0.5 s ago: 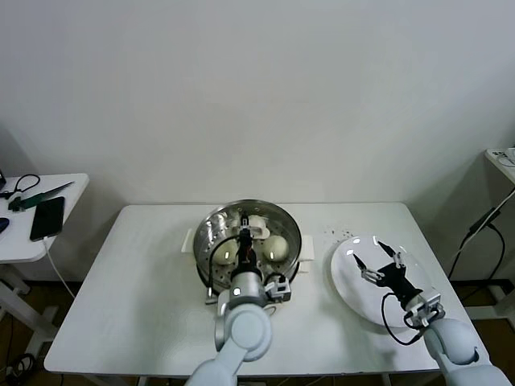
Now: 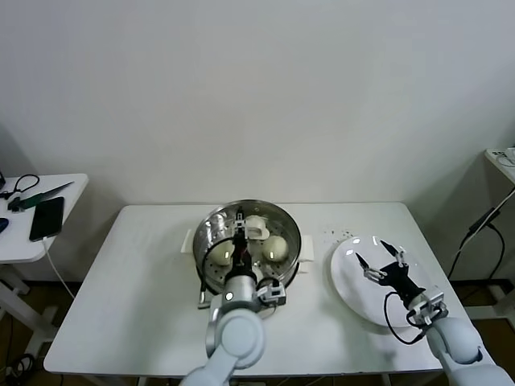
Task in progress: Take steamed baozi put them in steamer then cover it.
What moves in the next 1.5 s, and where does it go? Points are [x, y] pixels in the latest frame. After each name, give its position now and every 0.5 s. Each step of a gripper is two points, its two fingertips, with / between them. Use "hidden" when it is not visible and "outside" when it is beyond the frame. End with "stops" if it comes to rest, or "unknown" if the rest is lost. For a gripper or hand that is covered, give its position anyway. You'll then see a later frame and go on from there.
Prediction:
robot's left gripper: [241, 208]/[243, 220] [229, 206]/[239, 229] [210, 210]/[233, 232] [146, 225]/[182, 236]
robot's right gripper: [381, 245]/[355, 257] [386, 242]/[360, 253] [390, 243]/[363, 253] [391, 244]/[364, 254]

